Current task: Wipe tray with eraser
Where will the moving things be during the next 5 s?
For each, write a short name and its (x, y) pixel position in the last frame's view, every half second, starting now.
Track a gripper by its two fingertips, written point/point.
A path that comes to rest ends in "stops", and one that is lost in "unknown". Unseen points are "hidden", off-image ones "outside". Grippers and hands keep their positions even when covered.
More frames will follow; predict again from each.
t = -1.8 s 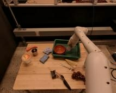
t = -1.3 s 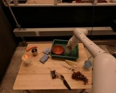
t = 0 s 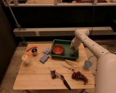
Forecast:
gray eraser: (72, 51) (70, 50) (66, 50) (66, 53) (68, 54) (71, 53) (70, 51) (67, 50) (66, 52) (67, 54) (69, 53)
robot's right gripper: (72, 48)/(71, 48) (70, 47)/(69, 47) (66, 48)/(65, 47) (65, 50)/(64, 50) (68, 51)/(67, 51) (70, 50)/(70, 50) (70, 48)/(69, 48) (67, 47)/(66, 47) (65, 49)/(65, 49) (66, 51)/(66, 51) (69, 51)/(68, 51)

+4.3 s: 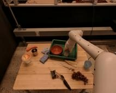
gray eraser: (67, 54) (68, 54) (70, 53) (68, 52) (65, 51) (65, 53) (67, 54) (70, 54) (71, 52) (68, 50) (65, 50)
robot's right gripper: (66, 51)/(65, 50) (68, 52)/(67, 51) (69, 50)/(69, 50) (69, 48)/(68, 48) (65, 48)/(65, 48) (64, 50)/(63, 50) (67, 52)/(66, 51) (70, 51)/(69, 51) (70, 48)/(70, 48) (67, 48)/(66, 47) (65, 48)/(64, 48)

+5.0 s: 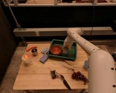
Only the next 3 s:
gray eraser: (65, 50) (66, 53) (69, 54) (71, 54) (70, 51) (66, 51) (65, 53)
robot's right gripper: (65, 48)/(64, 48) (65, 50)/(65, 50) (68, 51)/(68, 51) (70, 50)/(69, 50) (69, 48)/(69, 48) (66, 48)/(65, 48) (64, 51)/(63, 50)

